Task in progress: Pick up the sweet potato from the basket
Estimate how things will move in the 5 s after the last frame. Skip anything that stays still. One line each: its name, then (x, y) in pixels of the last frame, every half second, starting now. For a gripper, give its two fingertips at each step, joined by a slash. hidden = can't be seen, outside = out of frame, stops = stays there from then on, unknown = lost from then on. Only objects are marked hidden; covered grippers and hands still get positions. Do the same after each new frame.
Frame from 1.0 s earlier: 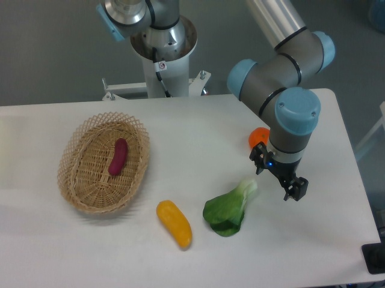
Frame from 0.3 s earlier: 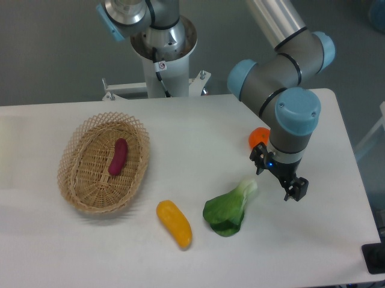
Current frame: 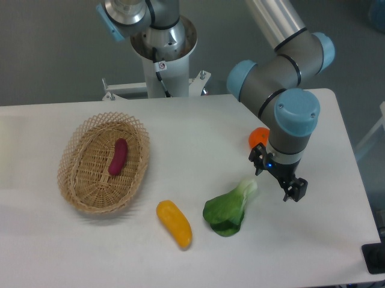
purple sweet potato: (119, 157) (119, 157) (119, 157) (119, 157) (119, 157) (119, 157) (119, 157) (119, 157) (118, 158) (108, 161) (108, 170)
gripper: (288, 198)/(261, 174) (268, 204)/(242, 180) (235, 208)/(206, 186) (185, 181)/(158, 161) (152, 166)/(126, 147) (139, 153)/(112, 139) (135, 149)/(109, 136) (129, 153)/(103, 139) (129, 154)/(105, 141) (122, 153)/(112, 149) (120, 163)/(110, 158)

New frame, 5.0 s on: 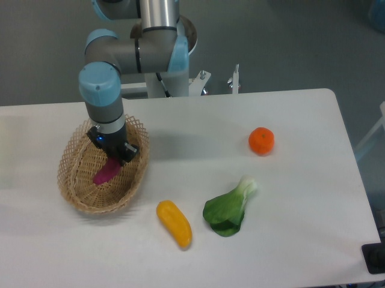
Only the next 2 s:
purple sweet potato: (108, 170) (147, 181) (188, 189) (223, 195) (236, 199)
gripper: (120, 163)/(110, 158) (155, 174)/(145, 170) (203, 183)/(193, 178) (240, 188)/(229, 182) (263, 193)/(253, 187)

